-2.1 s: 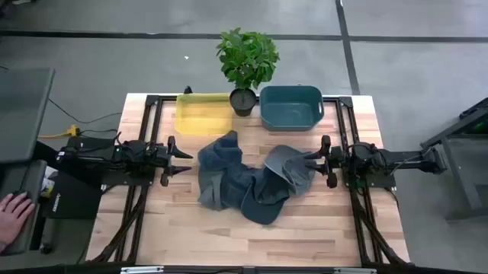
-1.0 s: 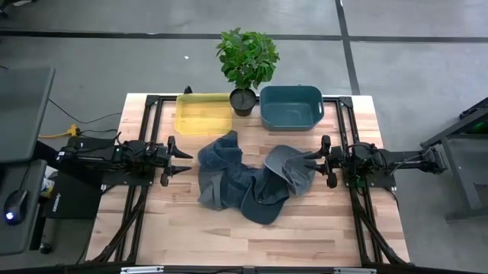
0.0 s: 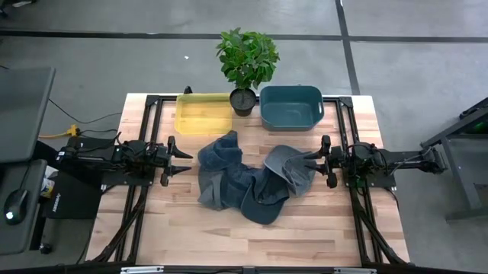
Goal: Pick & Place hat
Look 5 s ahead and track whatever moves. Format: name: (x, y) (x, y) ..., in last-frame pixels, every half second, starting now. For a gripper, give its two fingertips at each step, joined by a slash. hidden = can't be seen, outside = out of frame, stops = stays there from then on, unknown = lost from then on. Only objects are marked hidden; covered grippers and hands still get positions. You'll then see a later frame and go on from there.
blue denim cap: (221, 152) (221, 152) (221, 152) (221, 152) (221, 152) (221, 152) (221, 152) (221, 152) (224, 152) (227, 149) (229, 145)
robot's left gripper: (193, 159)/(191, 168) (193, 159)/(191, 168) (192, 153)/(191, 163) (199, 136)/(202, 144) (194, 137)/(199, 138) (194, 145)/(199, 142) (190, 156)/(196, 153) (192, 160)/(198, 157) (202, 156)/(207, 153) (207, 154)/(210, 152) (212, 149)/(212, 149)

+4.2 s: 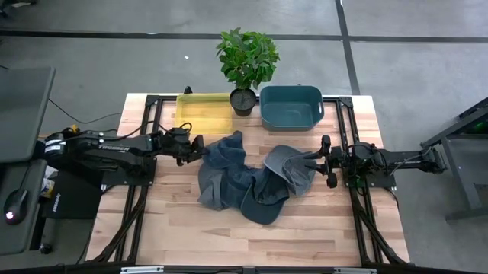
blue denim cap: (226, 151) (228, 148) (230, 144) (232, 141) stops
robot's left gripper: (206, 156)/(210, 152) (209, 152)/(210, 152) (214, 145)/(214, 145) stops
robot's right gripper: (305, 165)/(304, 158) (305, 165)/(304, 158) (305, 165)/(304, 158) (305, 165)/(304, 158) (305, 165)/(304, 158) (305, 161)/(305, 155) (306, 146)/(306, 144) (299, 150)/(299, 149) (289, 151)/(290, 151) (263, 151)/(267, 150) (246, 144)/(249, 142)

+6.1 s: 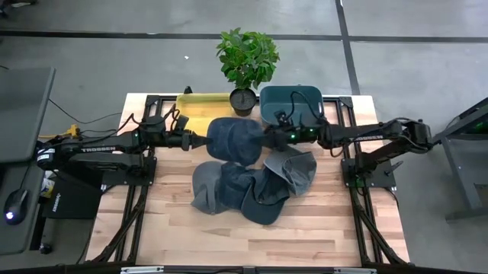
blue denim cap: (236, 140) (238, 138) (239, 137) (240, 137) (242, 139) (247, 138) (268, 130) (288, 122) (289, 118) (290, 114) (291, 110)
robot's left gripper: (213, 140)/(213, 140) (213, 137)/(213, 137) (214, 137)/(214, 137) (214, 136)/(214, 136) (214, 135)/(214, 136) (211, 131)/(210, 133) (209, 127)/(208, 132) stops
robot's right gripper: (250, 141)/(250, 137) (249, 140)/(250, 137) (249, 138)/(250, 136) (250, 136)/(250, 135) (250, 136)/(250, 136) (257, 132)/(257, 132) (275, 129)/(275, 129) (292, 111)/(292, 111) (293, 98)/(293, 98) (286, 97)/(286, 97) (284, 101)/(284, 101)

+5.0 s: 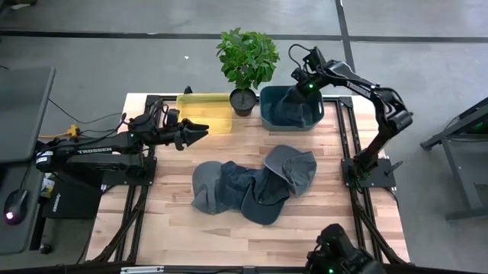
robot's left gripper: (209, 127)/(208, 132) (209, 126)/(209, 131) (209, 127)/(209, 132) (209, 127)/(209, 132) (209, 127)/(209, 132) (209, 127)/(209, 132) (209, 128)/(209, 133) (211, 135)/(211, 138) (223, 149)/(226, 151) (233, 152)/(237, 158) (238, 166)/(241, 176)
robot's right gripper: (284, 101)/(284, 101) (286, 99)/(286, 99) (286, 105)/(286, 105) (295, 109)/(295, 109) (293, 109)/(295, 108) (299, 101)/(307, 98) (304, 98)/(311, 93) (302, 115)/(306, 107) (304, 130)/(309, 121) (307, 146)/(312, 138) (309, 155)/(312, 147)

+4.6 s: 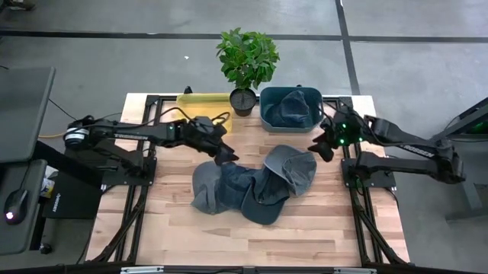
dark navy cap: (265, 196) (265, 196) (265, 196) (265, 196) (266, 196) (266, 196) (267, 200) (269, 202) (264, 186) (262, 161) (265, 143)
robot's left gripper: (235, 152)/(239, 159) (238, 170)/(242, 180) (236, 183)/(242, 193) (239, 188)/(246, 196) (240, 195)/(248, 201) (242, 196)/(251, 204) (247, 200)/(249, 201) (248, 201)/(248, 201) (244, 183)/(244, 183) (235, 156)/(235, 156) (237, 129)/(237, 129)
robot's right gripper: (308, 149)/(312, 142) (309, 155)/(312, 148) (309, 155)/(312, 147) (309, 155)/(312, 147) (309, 155)/(312, 147) (309, 155)/(312, 147) (309, 155)/(312, 147) (309, 156)/(312, 148) (309, 158)/(311, 150) (302, 148)/(303, 138) (295, 126)/(297, 126)

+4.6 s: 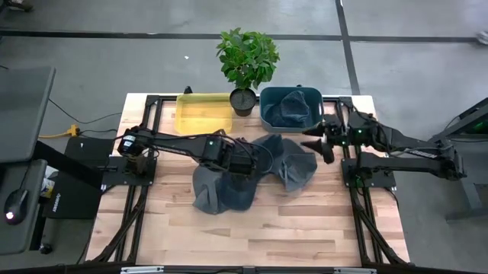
dark navy cap: (262, 156) (266, 140) (271, 124) (274, 120) (278, 120) (279, 120) (281, 121) (282, 123) (295, 124) (305, 125) (303, 123)
robot's left gripper: (236, 152)/(236, 152) (239, 125)/(239, 125) (245, 116)/(245, 116) (251, 116)/(251, 116) (254, 118)/(254, 118) (258, 123)/(258, 125) (264, 137)/(264, 141) (243, 128)/(248, 142) (224, 134)/(230, 144) (222, 149)/(227, 157) (227, 162)/(229, 170)
robot's right gripper: (301, 142)/(302, 132) (294, 124)/(295, 125) (294, 116)/(292, 121) (290, 114)/(289, 119) (292, 105)/(291, 108) (291, 108)/(291, 108) (291, 109)/(291, 109) (292, 108)/(292, 108) (300, 113)/(300, 113) (308, 113)/(308, 113) (293, 109)/(293, 109)

